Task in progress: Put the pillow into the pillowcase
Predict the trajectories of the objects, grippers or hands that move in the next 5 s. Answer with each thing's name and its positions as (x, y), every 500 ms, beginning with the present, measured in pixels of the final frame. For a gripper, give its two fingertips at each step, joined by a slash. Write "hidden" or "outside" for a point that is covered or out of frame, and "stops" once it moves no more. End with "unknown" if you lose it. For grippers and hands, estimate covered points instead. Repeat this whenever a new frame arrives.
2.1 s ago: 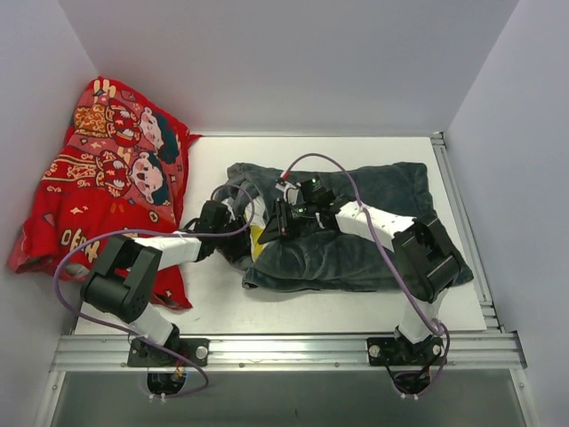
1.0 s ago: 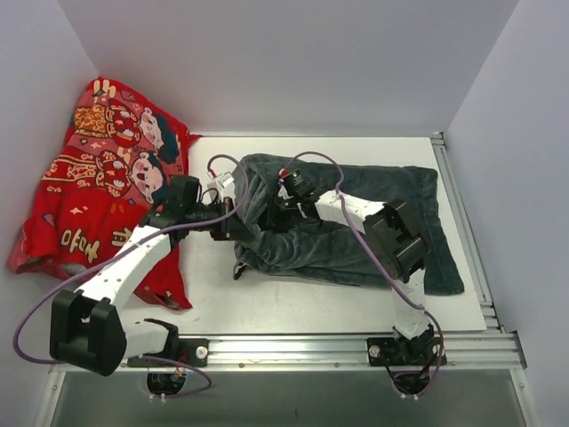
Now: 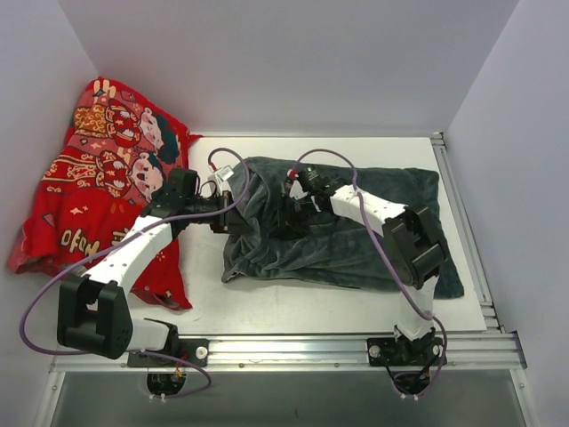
robot's left gripper: (253, 230)/(253, 230) (252, 229)/(252, 229) (247, 225)/(247, 225) (259, 220)/(259, 220) (258, 223)/(258, 223) (261, 223)/(261, 223) (279, 232)/(286, 232) (203, 199)/(220, 204) (201, 241)/(216, 258) (224, 246)/(231, 270) (220, 245)/(229, 269)
robot's right gripper: (268, 236)/(280, 240) (254, 223)/(271, 230) (282, 220)/(283, 220) (287, 228)/(289, 228) (281, 229)/(289, 232) (284, 219)/(286, 220) (287, 211)/(288, 212) (250, 211)/(251, 211) (322, 216)/(345, 218) (418, 253)/(443, 263) (420, 257)/(446, 268)

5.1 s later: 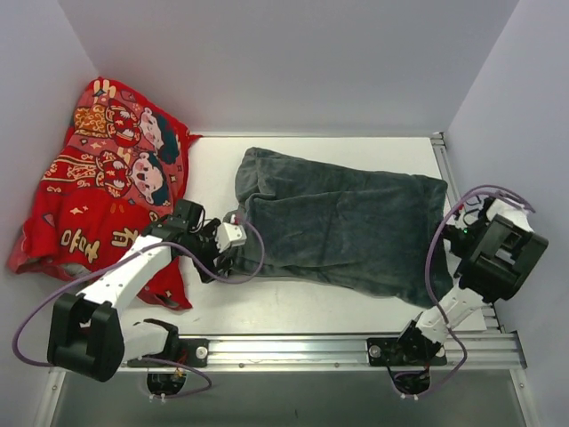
grey and zebra-striped pillowcase: (338, 224) (338, 224) (336, 199) (328, 206) (317, 245) stops
robot's left gripper: (216, 251)/(224, 276) (221, 263)/(226, 288) (224, 252)/(224, 252) (204, 209)/(204, 209) (199, 238)/(206, 257) (230, 222)/(240, 225) (250, 212)/(250, 212) (217, 223)/(217, 223) (225, 208)/(234, 210) (207, 159)/(226, 164) (215, 172)/(235, 174)
robot's right gripper: (428, 265)/(455, 277) (414, 312)/(438, 298) (442, 282)/(444, 281) (472, 225)/(475, 223) (436, 239)/(454, 231) (362, 235)/(373, 232) (362, 243)/(372, 242) (365, 246)/(375, 245) (364, 246)/(379, 244) (412, 168)/(435, 172) (409, 179)/(433, 186)

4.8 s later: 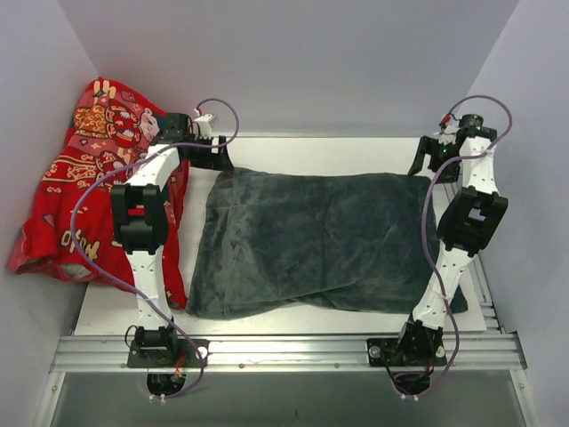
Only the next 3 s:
grey and zebra-striped pillowcase: (320, 242) (320, 242) (320, 242) (322, 218) (328, 134) (319, 192) (318, 205)
robot's left gripper: (214, 166)/(233, 168) (209, 171)/(229, 175) (223, 179)/(233, 183) (215, 131)/(215, 131) (175, 45)/(175, 45) (177, 214)/(183, 219) (165, 212)/(187, 225)
robot's right gripper: (408, 175)/(431, 183) (409, 180)/(434, 181) (411, 188)/(414, 188) (428, 154)/(431, 154) (494, 73)/(496, 75) (452, 226)/(482, 223) (427, 225)/(458, 218)

